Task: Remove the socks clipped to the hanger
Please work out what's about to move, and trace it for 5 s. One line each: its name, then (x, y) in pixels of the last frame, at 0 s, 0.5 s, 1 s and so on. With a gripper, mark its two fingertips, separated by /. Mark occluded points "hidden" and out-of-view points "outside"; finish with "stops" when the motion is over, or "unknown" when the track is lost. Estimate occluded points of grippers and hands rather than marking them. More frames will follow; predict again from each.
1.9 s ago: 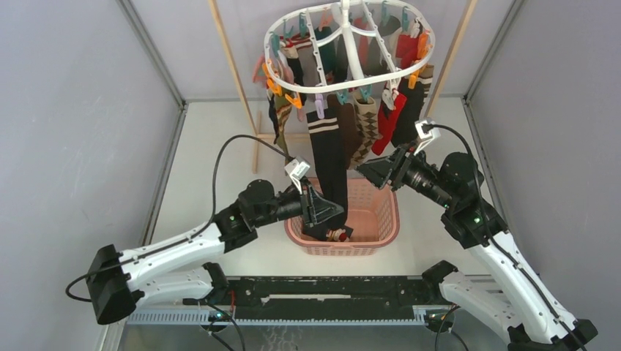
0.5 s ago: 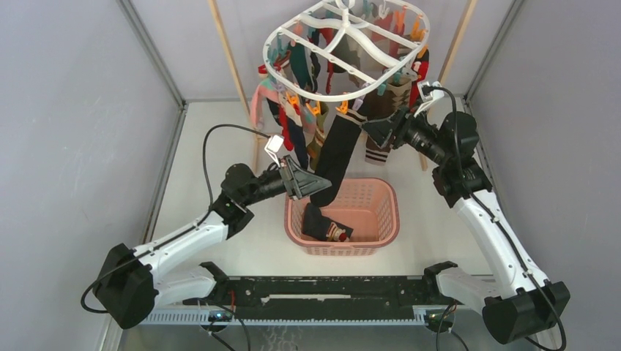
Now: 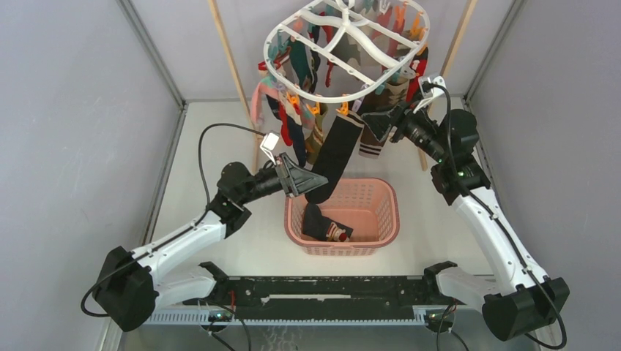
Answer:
black sock with striped cuff: (334, 158) (331, 158) (329, 158) (327, 157) (326, 158) (326, 160) (328, 163) (326, 163) (326, 163) (322, 162) (318, 161)
red Christmas sock: (414, 80) (412, 89) (410, 97) (400, 106) (389, 116) (385, 119) (385, 119) stops
robot's left gripper: (326, 178)/(327, 179) (324, 177)/(325, 178) (325, 177)/(325, 178) (325, 181)/(325, 181) (328, 185)/(328, 186) (332, 192)/(333, 193) (336, 199)/(337, 200) (339, 202)/(340, 203) (336, 206)/(337, 207) stops
robot's right gripper: (363, 115)/(377, 108) (350, 115)/(364, 106) (335, 111)/(351, 101) (329, 105)/(347, 95) (323, 105)/(340, 94) (317, 108)/(334, 95) (312, 106)/(329, 94) (311, 106)/(329, 93) (314, 101)/(323, 94) (310, 101)/(323, 90) (303, 102)/(317, 91)

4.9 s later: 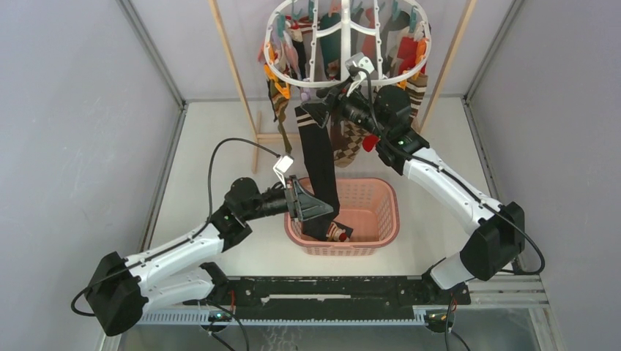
black sock with striped cuff: (318, 162) (318, 160) (324, 160) (334, 162) (339, 163) (332, 162) (323, 159) (318, 158) (316, 151) (315, 146) (328, 150)
red Christmas sock: (379, 120) (383, 121) (389, 117) (399, 109) (403, 108) (397, 113) (388, 117) (387, 126) (390, 123) (393, 120) (401, 113)
robot's left gripper: (332, 207)/(333, 208) (329, 208)/(330, 210) (328, 210)/(329, 211) (333, 203)/(334, 205) (333, 203)/(335, 205) (334, 206)/(335, 208) (334, 208)/(335, 210) (331, 209)/(332, 211) (314, 201)/(326, 210) (273, 183)/(298, 185) (237, 176)/(262, 167)
robot's right gripper: (304, 102)/(318, 91) (305, 101)/(320, 90) (331, 95)/(347, 86) (356, 96)/(372, 87) (354, 102)/(368, 89) (342, 103)/(355, 92) (339, 107)/(355, 96) (345, 121)/(361, 109) (378, 123)/(398, 118) (425, 137)/(446, 146) (418, 152)/(435, 162)

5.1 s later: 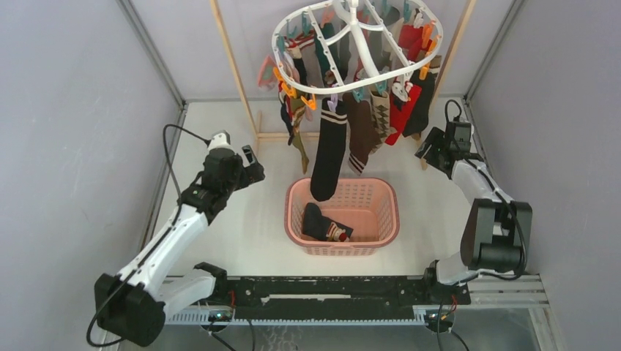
black sock with striped cuff: (329, 150) (334, 149) (336, 150) (340, 150) (344, 150) (344, 150) (344, 150) (344, 151) (343, 155) (341, 161) (341, 167)
white oval clip hanger: (356, 43) (354, 44) (354, 45) (353, 45) (352, 46) (352, 46) (352, 46) (352, 48) (351, 53) (347, 62) (349, 68)
wooden hanging rack: (342, 70) (342, 70) (342, 70) (342, 70) (342, 70) (342, 70) (342, 70) (340, 72) (338, 77) (335, 86) (334, 93)
red Christmas sock: (402, 112) (405, 108) (407, 107) (409, 105) (410, 104) (410, 103) (410, 103) (410, 104) (408, 110) (405, 123) (410, 133)
robot's left gripper: (236, 177)/(262, 168) (224, 171)/(247, 162) (236, 173)/(256, 167) (246, 164)/(261, 159) (250, 169)/(263, 165) (254, 168)/(257, 167) (254, 169)/(257, 168) (254, 172)/(256, 171) (251, 180)/(254, 179) (248, 193)/(251, 192) (246, 199)/(255, 196)
robot's right gripper: (418, 153)/(435, 163) (417, 151)/(432, 159) (416, 154)/(431, 162) (415, 156)/(429, 163) (415, 156)/(429, 163) (414, 157)/(429, 164) (417, 158)/(428, 163) (421, 161)/(426, 162) (419, 163)/(424, 165) (419, 176)/(423, 178) (414, 184)/(427, 189)

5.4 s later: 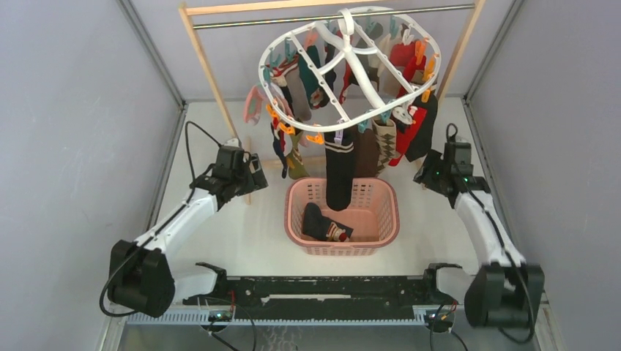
black sock with striped cuff: (339, 169) (334, 168) (333, 166) (327, 167) (322, 168) (328, 168) (331, 171) (328, 168) (324, 171) (321, 175) (314, 175)
red Christmas sock: (408, 134) (404, 138) (404, 137) (403, 139) (399, 140) (398, 142) (394, 145) (391, 146) (393, 145) (395, 143) (398, 142)
robot's left gripper: (242, 189)/(265, 182) (254, 191)/(280, 187) (259, 194)/(287, 192) (269, 198)/(297, 199) (277, 197)/(306, 200) (283, 196)/(311, 200) (301, 191)/(326, 198) (313, 197)/(322, 200) (318, 198)/(318, 198) (311, 201)/(311, 201) (302, 205)/(302, 205)
robot's right gripper: (416, 177)/(432, 184) (381, 185)/(396, 184) (339, 180)/(356, 176) (331, 178)/(348, 173) (323, 179)/(330, 176) (327, 181)/(327, 181) (324, 192)/(324, 192) (319, 197)/(319, 197) (321, 199)/(321, 199) (330, 202)/(337, 197) (330, 182)/(347, 166)

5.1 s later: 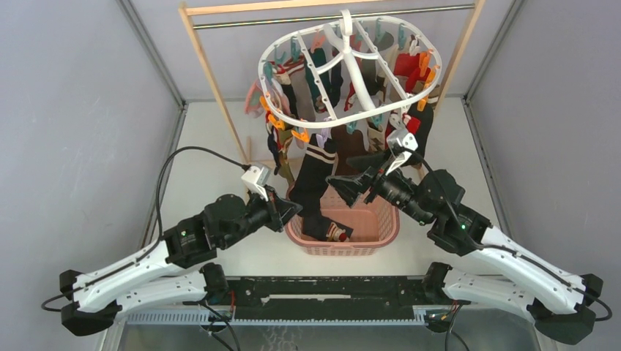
black sock with striped cuff: (313, 175) (310, 177) (305, 178) (304, 179) (304, 179) (304, 184) (305, 192) (305, 199) (312, 205) (323, 210) (335, 215)
red Christmas sock: (399, 142) (399, 142) (399, 142) (399, 142) (399, 142) (401, 140) (404, 137) (407, 135) stops
robot's left gripper: (301, 205)/(301, 205) (294, 201)/(294, 201) (291, 202)/(291, 202) (290, 203)/(290, 203) (290, 204)/(290, 204) (290, 205)/(290, 205) (291, 206)/(291, 206) (297, 202)/(297, 202) (304, 199)/(304, 199) (320, 211)/(322, 212) (317, 221)/(340, 230)
robot's right gripper: (328, 177)/(346, 160) (317, 159)/(338, 143) (312, 145)/(335, 132) (311, 138)/(333, 127) (309, 131)/(328, 122) (317, 125)/(319, 124) (317, 126)/(321, 124) (324, 149)/(350, 137) (353, 205)/(375, 196) (362, 221)/(382, 214) (359, 228)/(378, 223)

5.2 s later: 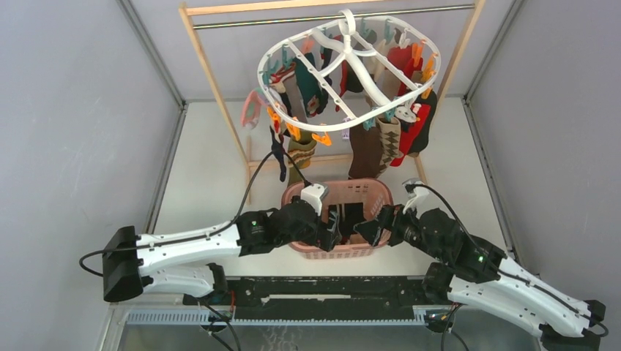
red Christmas sock: (409, 134) (406, 136) (403, 138) (400, 141) (396, 144) (394, 144) (395, 144) (397, 141) (399, 139) (392, 163) (388, 179)
robot's left gripper: (315, 225)/(340, 237) (315, 233)/(339, 246) (308, 232)/(333, 246) (296, 229)/(321, 241) (281, 219)/(307, 229) (290, 223)/(317, 234) (292, 221)/(318, 233) (296, 223)/(323, 236) (312, 220)/(337, 238) (331, 214)/(355, 236) (333, 198)/(358, 220)
robot's right gripper: (355, 227)/(376, 221) (343, 223)/(366, 219) (350, 223)/(370, 216) (340, 238)/(363, 231) (360, 209)/(382, 204) (388, 178)/(410, 180) (392, 164)/(411, 167) (384, 151)/(396, 151) (394, 147)/(394, 147) (396, 164)/(396, 164) (389, 190)/(389, 190)

